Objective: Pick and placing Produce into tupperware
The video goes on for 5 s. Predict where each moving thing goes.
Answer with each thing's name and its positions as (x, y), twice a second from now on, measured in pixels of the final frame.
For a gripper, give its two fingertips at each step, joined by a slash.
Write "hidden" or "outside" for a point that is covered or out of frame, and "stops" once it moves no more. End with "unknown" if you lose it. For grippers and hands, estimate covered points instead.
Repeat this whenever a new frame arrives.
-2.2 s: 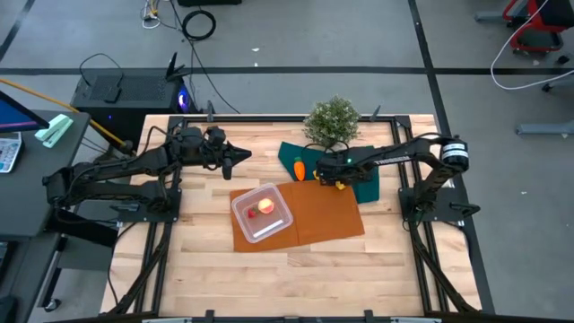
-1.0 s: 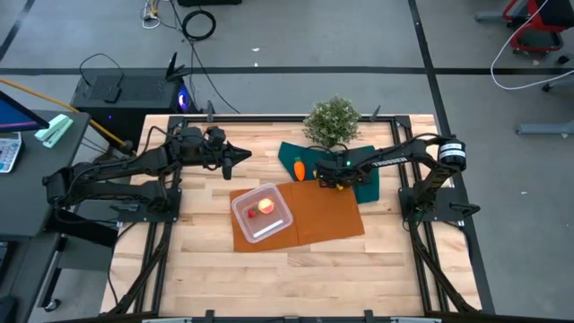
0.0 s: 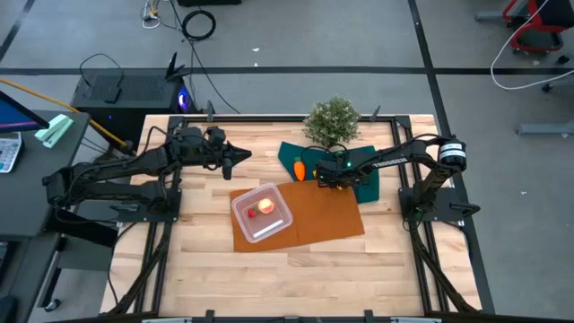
yellow lemon: (340, 184) (338, 181) (346, 179) (351, 179) (351, 180) (352, 182) (350, 184) (344, 190) stops
peach: (265, 205) (265, 205) (272, 204) (278, 202) stops
red strawberry: (252, 213) (252, 213) (257, 210) (263, 209) stops
robot's right gripper: (334, 182)/(343, 182) (332, 179)/(341, 179) (340, 174)/(349, 174) (348, 175)/(357, 174) (347, 179)/(356, 177) (348, 181)/(357, 179) (346, 183)/(356, 180) (341, 188)/(350, 184) (336, 195)/(346, 189) (334, 191)/(344, 186) (334, 188)/(342, 184)

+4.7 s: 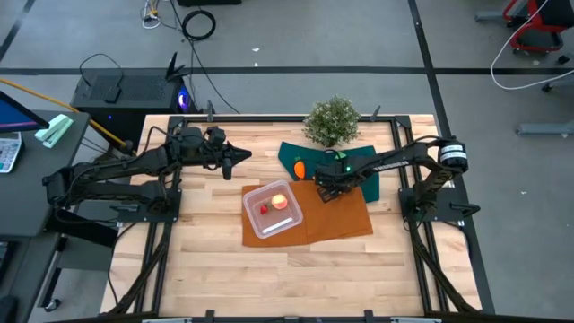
yellow lemon: (342, 189) (342, 188) (344, 186) (346, 182) hidden hidden (278, 180) (273, 191) (275, 199) (279, 204) (283, 210)
robot's left gripper: (251, 153)/(252, 154) (251, 153)/(252, 154) (251, 152)/(252, 154) (251, 153)/(252, 153) (251, 153)/(252, 154) (246, 148)/(246, 150) (237, 147)/(237, 148) (233, 146)/(234, 147) (232, 145)/(232, 145) stops
robot's right gripper: (333, 191)/(343, 185) (334, 188)/(341, 184) (337, 187)/(344, 183) (339, 182)/(346, 180) (310, 181)/(316, 176) (287, 177)/(289, 169) (276, 185)/(276, 177) (275, 202)/(275, 194) (278, 206)/(277, 198) (283, 215)/(281, 207) (283, 218)/(280, 210)

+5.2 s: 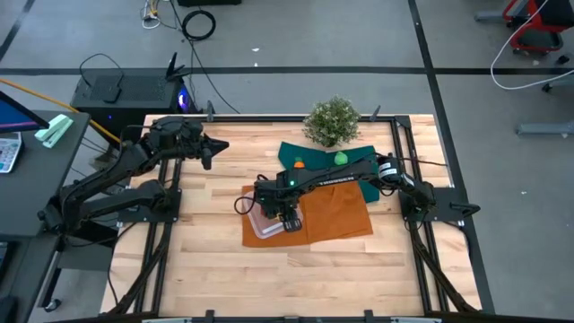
robot's right gripper: (283, 219)/(281, 211) (285, 220)/(282, 210) (287, 220)/(284, 210) (287, 219)/(284, 207) (285, 203)/(283, 191) (295, 176)/(299, 166) (309, 180)/(314, 171) (312, 178)/(319, 170) (314, 179)/(321, 172) (319, 183)/(325, 176) (319, 182)/(323, 177)

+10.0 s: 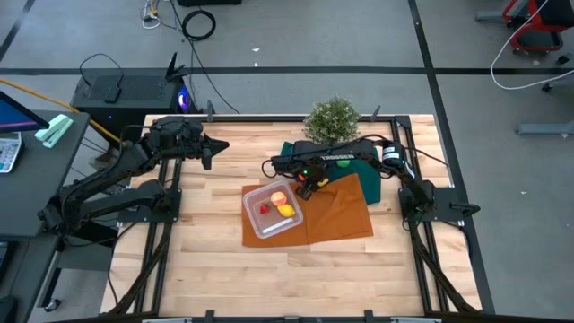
yellow pear: (321, 180) (315, 175) hidden (288, 192) (280, 198) (275, 203) (275, 207) (274, 210) (274, 213) stops
robot's right gripper: (319, 186)/(323, 179) (306, 174)/(311, 167) (295, 192)/(297, 183) (296, 201)/(295, 192) (288, 205)/(287, 196) (280, 216)/(279, 207) (274, 221)/(272, 213) (276, 222)/(274, 213) (280, 219)/(277, 207) (281, 206)/(279, 194) (294, 169)/(297, 158)

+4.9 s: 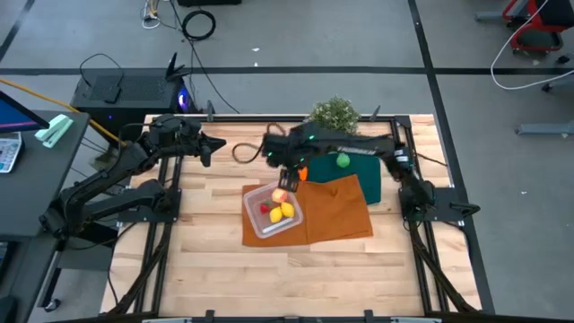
robot's right gripper: (287, 175)/(290, 163) (331, 166)/(339, 157) (348, 174)/(359, 173) (338, 170)/(356, 168) (333, 167)/(354, 164) (330, 165)/(351, 163) (333, 159)/(354, 159) (333, 158)/(353, 160) (333, 159)/(350, 161) stops

